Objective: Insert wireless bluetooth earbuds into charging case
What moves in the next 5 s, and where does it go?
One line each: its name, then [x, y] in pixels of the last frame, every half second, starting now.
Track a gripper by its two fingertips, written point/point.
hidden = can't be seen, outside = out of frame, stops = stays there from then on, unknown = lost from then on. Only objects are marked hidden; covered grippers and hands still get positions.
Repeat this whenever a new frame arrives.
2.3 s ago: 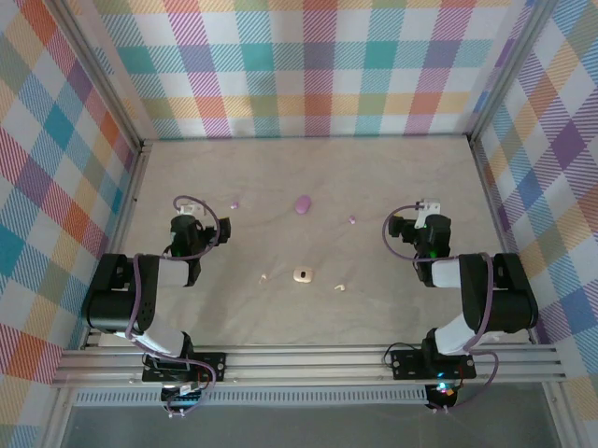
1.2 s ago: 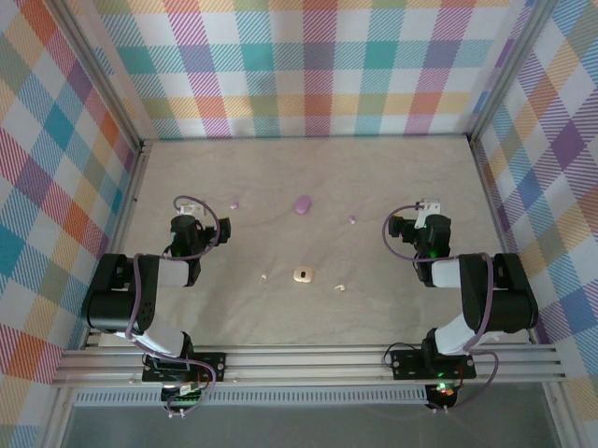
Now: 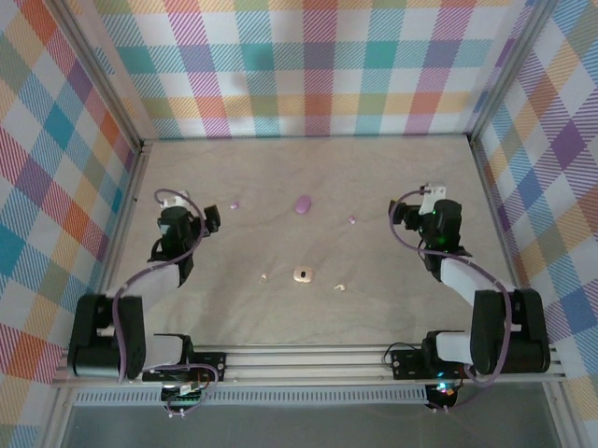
robot's left gripper: [178, 215]/[211, 210] [197, 233]/[222, 225] [238, 269]/[260, 262] [250, 274]/[269, 267] [251, 276]/[270, 268] [249, 274]/[269, 266] [243, 260]/[261, 259] [241, 268]/[260, 266] stops
robot's right gripper: [399, 198]/[432, 198] [344, 214]/[367, 201] [315, 274]/[325, 251] [306, 279]/[312, 255] [303, 281]/[307, 258] [303, 275]/[306, 259] [298, 266]/[301, 251] [295, 273]/[304, 254] [297, 277]/[307, 259] [300, 276]/[308, 260] [303, 273]/[308, 261]

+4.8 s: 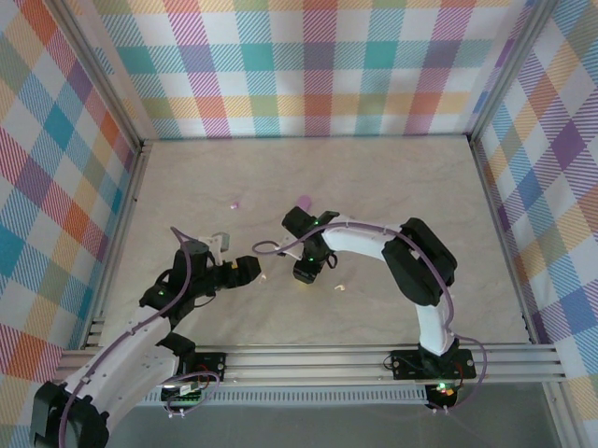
peach charging case: hidden [298, 255] hidden hidden hidden hidden [283, 246] stops
robot's left gripper: [241, 268]/[261, 265] [244, 260]/[260, 264] [261, 246]/[272, 254] [280, 248]/[289, 256] [285, 247]/[293, 254] [293, 249]/[297, 253] [283, 247]/[286, 250] [275, 245]/[278, 250] [281, 246]/[283, 252] stops
robot's right gripper: [302, 274]/[308, 261] [298, 260]/[303, 246] [296, 250]/[299, 234] [295, 253]/[297, 236] [293, 255]/[295, 239] [292, 253]/[294, 237] [288, 255]/[293, 228] [293, 236]/[302, 212] [285, 243]/[292, 222] [291, 230]/[300, 212] [292, 236]/[298, 219]

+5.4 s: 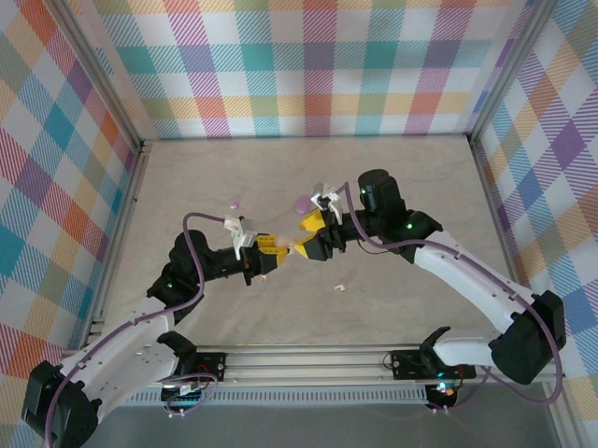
peach charging case: [284, 245] [285, 243] [286, 241] [287, 239] [290, 239] [292, 239] [297, 234] [297, 233] [296, 232] [298, 234] [300, 236]
robot's left gripper: [284, 244]/[286, 250] [285, 243]/[287, 248] [285, 242]/[287, 248] [288, 242]/[290, 247] [289, 240]/[292, 245] [292, 240]/[294, 245] [295, 235]/[296, 241] [296, 235]/[297, 241] [294, 237]/[297, 253] [293, 239]/[295, 254] [298, 243]/[298, 244]
robot's right gripper: [295, 242]/[300, 223] [288, 241]/[293, 225] [290, 228]/[297, 215] [291, 225]/[302, 215] [295, 217]/[311, 210] [301, 242]/[309, 230] [301, 246]/[302, 235] [299, 240]/[299, 232] [299, 239]/[299, 233] [301, 241]/[301, 235] [302, 243]/[302, 235]

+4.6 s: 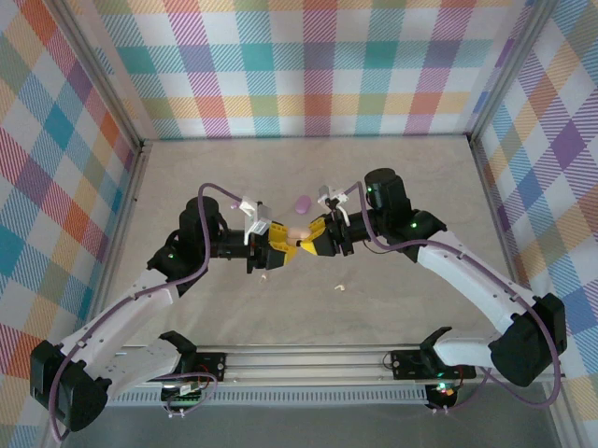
peach charging case: [298, 235] [300, 237] [300, 241] [300, 245] [302, 246] [300, 247] [297, 248] [294, 250] stops
robot's left gripper: [295, 239]/[296, 251] [299, 243]/[299, 245] [299, 247]/[299, 251] [298, 253]/[298, 257] [299, 252]/[299, 256] [299, 250]/[299, 254] [295, 254]/[295, 257] [291, 256]/[292, 260] stops
robot's right gripper: [301, 242]/[301, 235] [302, 244]/[302, 233] [302, 235]/[304, 223] [299, 228]/[303, 218] [299, 226]/[305, 214] [306, 221]/[317, 210] [347, 235]/[361, 236] [348, 279]/[357, 283] [343, 289]/[348, 291] [341, 286]/[346, 287] [338, 274]/[349, 276]

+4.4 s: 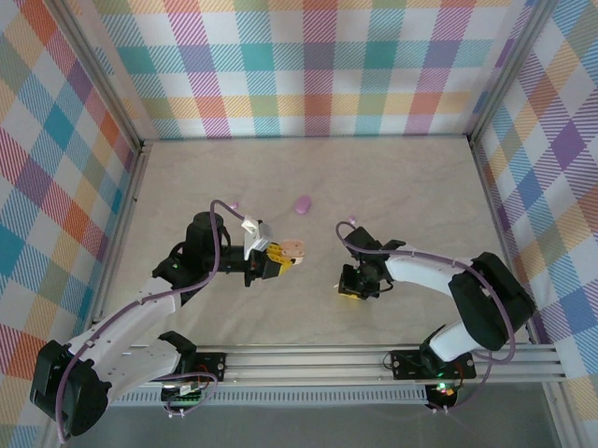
cream earbud: [338, 287] hidden hidden hidden [338, 274] [339, 274] [336, 275] [333, 276] [333, 276] [333, 276] [332, 265]
robot's right gripper: [342, 289]/[348, 290] [340, 276]/[347, 277] [338, 274]/[349, 280] [337, 274]/[346, 279] [334, 263]/[342, 268] [334, 264]/[343, 269] [334, 259]/[343, 263] [334, 265]/[344, 269] [332, 270]/[342, 274] [329, 269]/[337, 272] [332, 271]/[335, 272]

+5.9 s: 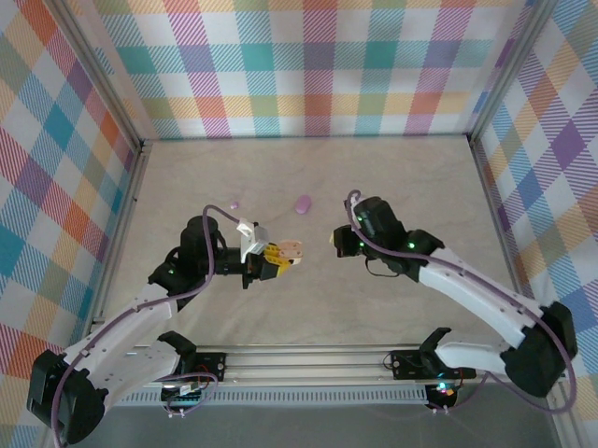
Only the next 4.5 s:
cream earbud: [332, 239] [314, 239] [310, 241] [302, 249] [296, 249] stops
robot's right gripper: [336, 231]/[336, 231] [319, 230]/[319, 230] [311, 237]/[311, 235] [300, 251]/[301, 247] [298, 245]/[298, 242] [298, 238]/[299, 235] [297, 242]/[297, 240] [298, 247]/[299, 243] stops

